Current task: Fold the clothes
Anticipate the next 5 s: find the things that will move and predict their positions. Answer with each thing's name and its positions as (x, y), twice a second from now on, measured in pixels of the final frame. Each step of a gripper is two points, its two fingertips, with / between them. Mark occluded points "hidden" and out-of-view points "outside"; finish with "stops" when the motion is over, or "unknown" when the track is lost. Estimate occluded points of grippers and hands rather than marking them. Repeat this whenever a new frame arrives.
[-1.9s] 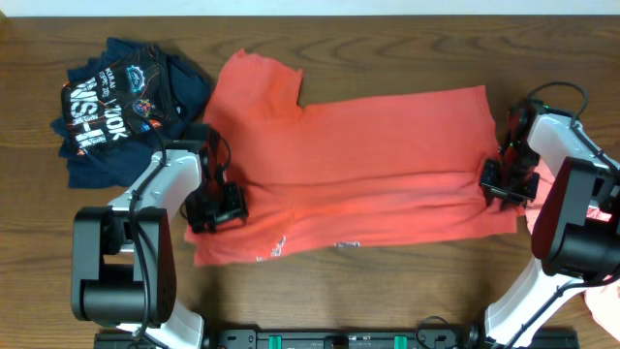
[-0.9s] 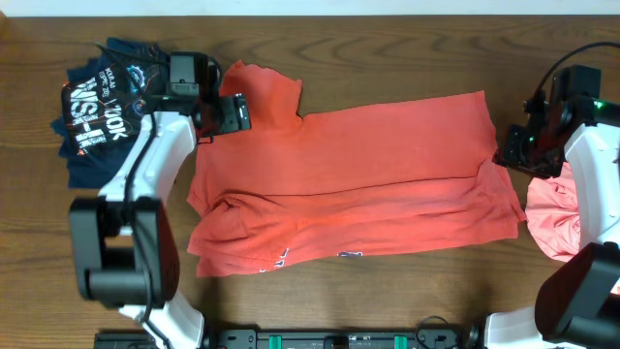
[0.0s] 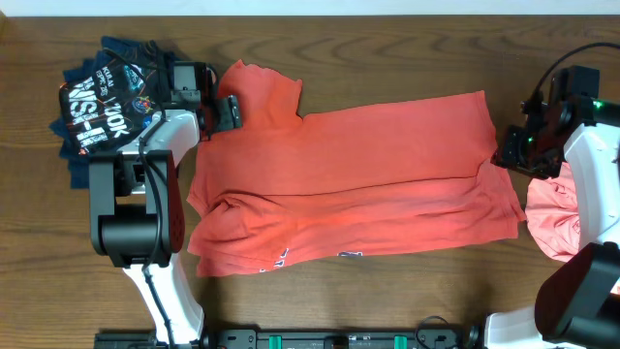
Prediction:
red t-shirt: (343, 176) (343, 176) (343, 177) (344, 178) (344, 178) (344, 178) (345, 185) (348, 201) (351, 217) (350, 220) (349, 222)
robot's left gripper: (204, 119)/(235, 112) (219, 118)/(236, 115) (234, 127)/(235, 127) (234, 143)/(235, 142) (234, 142)/(235, 142) (234, 142)/(235, 142) (234, 142)/(235, 142) (217, 149)/(217, 148) (211, 194)/(212, 193) (211, 219)/(212, 218) (197, 221)/(221, 210)
robot's right gripper: (493, 159)/(514, 166) (494, 161)/(513, 167) (490, 147)/(510, 153) (474, 103)/(497, 108) (466, 94)/(491, 99) (472, 95)/(477, 97) (475, 107)/(475, 107) (521, 124)/(521, 124) (537, 170)/(537, 170) (533, 202)/(537, 203) (520, 197)/(534, 201)

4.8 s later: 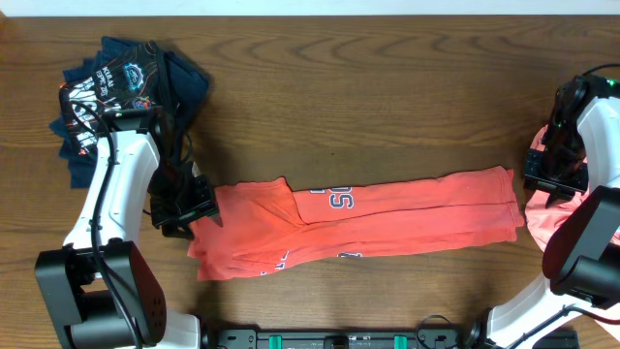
robot's left gripper: (196, 235)/(221, 224) (223, 171)/(248, 163) (261, 170)/(286, 164) (269, 184)/(292, 180) (280, 186)/(283, 186) (283, 186)/(284, 186) (320, 221)/(321, 221) (331, 223)/(340, 224) (284, 184)/(303, 183) (260, 188)/(278, 186) (282, 202)/(283, 202)
robot's right gripper: (529, 201)/(545, 206) (500, 194)/(518, 200) (494, 193)/(513, 200) (494, 193)/(513, 200) (494, 193)/(512, 199) (498, 192)/(514, 198) stops

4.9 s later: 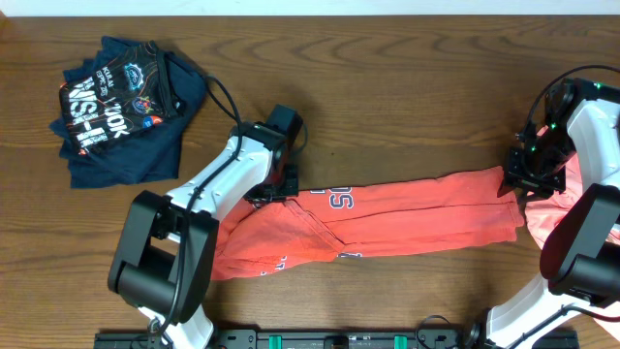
red t-shirt: (349, 222) (349, 222) (350, 221) (351, 220) (353, 219) (352, 215) (351, 211) (351, 207) (351, 207) (362, 205) (344, 205)
robot's left gripper: (278, 197)/(279, 197) (267, 215)/(283, 215) (248, 200)/(275, 198) (228, 226)/(258, 216) (232, 224)/(262, 215) (218, 200)/(247, 190) (212, 188)/(253, 176) (211, 194)/(252, 181) (211, 196)/(252, 183) (214, 197)/(254, 183) (216, 201)/(256, 186)
robot's right gripper: (500, 195)/(516, 201) (499, 195)/(517, 201) (498, 193)/(528, 201) (488, 200)/(519, 208) (494, 201)/(506, 204) (485, 196)/(507, 201) (484, 195)/(508, 201) (484, 190)/(514, 195) (492, 201)/(495, 201) (515, 181)/(515, 181) (465, 190)/(465, 190)

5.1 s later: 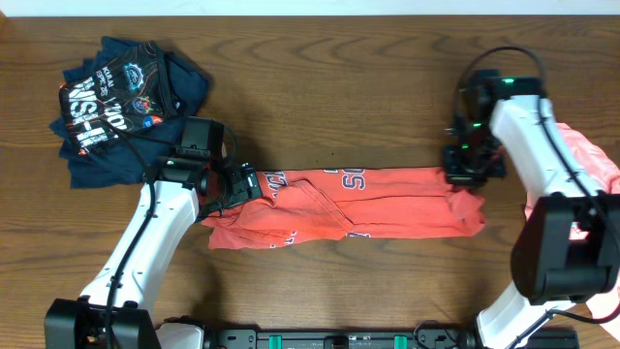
red t-shirt: (340, 206) (330, 206) stops
robot's right gripper: (456, 191)/(456, 191) (412, 195)/(413, 195) (399, 194)/(399, 194) (363, 191)/(385, 191) (360, 186)/(384, 185) (352, 191)/(376, 189) (357, 192)/(373, 191) (367, 194)/(367, 194) (364, 175)/(364, 175) (351, 176)/(363, 176) (368, 188)/(383, 186)

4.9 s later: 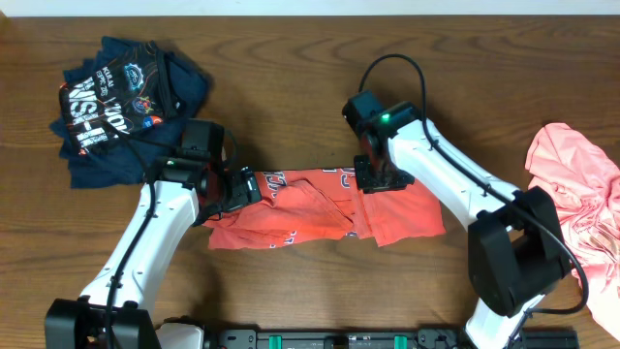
red t-shirt: (325, 207) (325, 207) (325, 207) (324, 206) (324, 206) (324, 206) (324, 206) (323, 206) (302, 206) (296, 204) (324, 205)
robot's left gripper: (215, 207)/(255, 192) (215, 207)/(255, 192) (215, 207)/(255, 192) (215, 207)/(255, 192) (215, 207)/(255, 192) (211, 205)/(254, 195) (212, 212)/(254, 207) (213, 213)/(253, 209) (218, 212)/(225, 211) (206, 188)/(211, 187) (304, 185)/(308, 186)
robot's right gripper: (371, 188)/(386, 186) (356, 198)/(373, 196) (365, 199)/(366, 199) (368, 183)/(368, 183) (362, 186)/(362, 186) (365, 195)/(381, 193) (390, 183)/(408, 182) (391, 184)/(409, 183) (410, 183)/(428, 183) (447, 176)/(466, 178) (452, 179)/(471, 181)

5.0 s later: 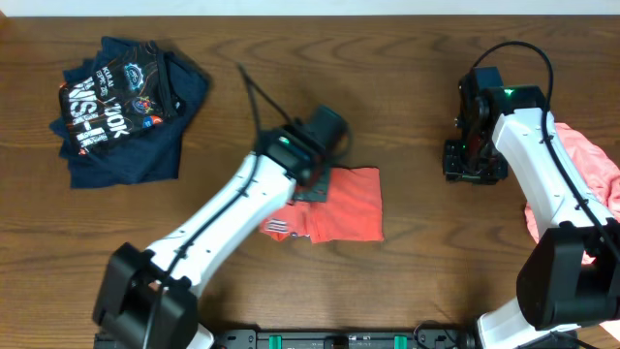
red t-shirt: (324, 205) (353, 213) (353, 213) (354, 213) (356, 213) (352, 211) stops
robot's left gripper: (304, 185)/(308, 186) (346, 190)/(350, 191) (348, 193)/(352, 193) (348, 193)/(351, 194) (358, 202)/(372, 206) (321, 160)/(347, 164) (297, 153)/(322, 153) (299, 175)/(323, 175) (288, 200)/(312, 198) (288, 185)/(312, 181) (290, 185)/(314, 182)
robot's right gripper: (452, 179)/(471, 181) (452, 182)/(472, 183) (428, 197)/(434, 197) (402, 215)/(407, 215) (398, 214)/(405, 214) (406, 189)/(417, 190) (366, 169)/(374, 168) (388, 218)/(396, 217) (415, 204)/(424, 203) (377, 197)/(392, 196) (380, 243)/(380, 243)

